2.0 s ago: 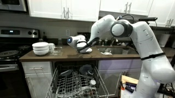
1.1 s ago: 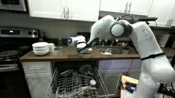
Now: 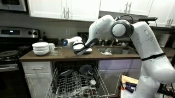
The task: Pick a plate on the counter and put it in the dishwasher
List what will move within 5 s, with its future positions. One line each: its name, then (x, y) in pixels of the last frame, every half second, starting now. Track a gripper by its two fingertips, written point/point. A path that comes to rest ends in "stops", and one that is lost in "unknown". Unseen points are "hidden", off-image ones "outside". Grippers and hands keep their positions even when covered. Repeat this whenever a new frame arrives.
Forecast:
white plate: (86, 50) (86, 50) (85, 49) (85, 49) (84, 49) (84, 49) (83, 49) (83, 50) (83, 50) (83, 51) (82, 52)
gripper: (81, 50)/(81, 51) (82, 50)/(82, 51) (82, 50)/(82, 50) (80, 50)/(80, 51) (78, 51)/(78, 52) (77, 51)/(77, 51) (76, 53)/(76, 53) (75, 54)/(75, 54) (74, 54)/(74, 54) (74, 53)/(74, 53) (71, 55)/(71, 55)

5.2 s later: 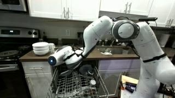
white plate: (81, 52) (81, 52) (79, 53) (77, 54) (76, 55) (75, 55) (73, 57) (71, 58) (69, 60) (68, 62) (67, 64)
gripper: (71, 55)/(71, 56) (71, 56)/(71, 56) (71, 57)/(71, 57) (71, 57)/(71, 57) (70, 58)/(70, 59) (70, 59)/(70, 60) (70, 61)/(70, 62) (68, 63)/(68, 63) (66, 65)/(66, 65) (65, 66)/(65, 66) (64, 69)/(64, 69)

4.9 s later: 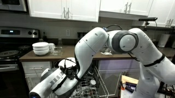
white plate: (68, 64) (66, 66) (67, 66) (67, 68) (68, 68) (68, 70) (69, 73) (68, 75) (66, 76) (65, 78) hidden
gripper: (64, 68)/(64, 69) (63, 71)/(63, 72) (64, 71)/(64, 71) (64, 72)/(64, 73) (64, 73)/(64, 73) (66, 76)/(66, 76) (65, 78)/(65, 79) (64, 79)/(64, 79) (64, 80)/(64, 80) (58, 84)/(58, 85) (55, 89)/(55, 89)

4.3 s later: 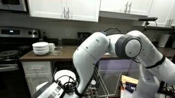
gripper: (60, 83)/(60, 83) (55, 87)/(55, 88) (58, 91)/(58, 91) (61, 92)/(60, 93) (62, 93)/(62, 94) (63, 94)/(63, 95) (64, 95)/(64, 96) (65, 95)/(65, 96) (65, 96)/(65, 97) (68, 97)/outside (74, 97)/(74, 97)

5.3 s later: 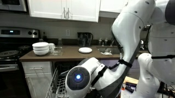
gripper: (77, 96)/(77, 97) (79, 96)/(78, 96) (79, 96)/(78, 96) (80, 95)/(80, 95) (85, 90)/(85, 90) (86, 83)/(86, 84) (85, 85)/(85, 85) (83, 86)/(83, 87) (83, 87)/(83, 87) (84, 87)/(84, 88) (85, 86)/(85, 87)

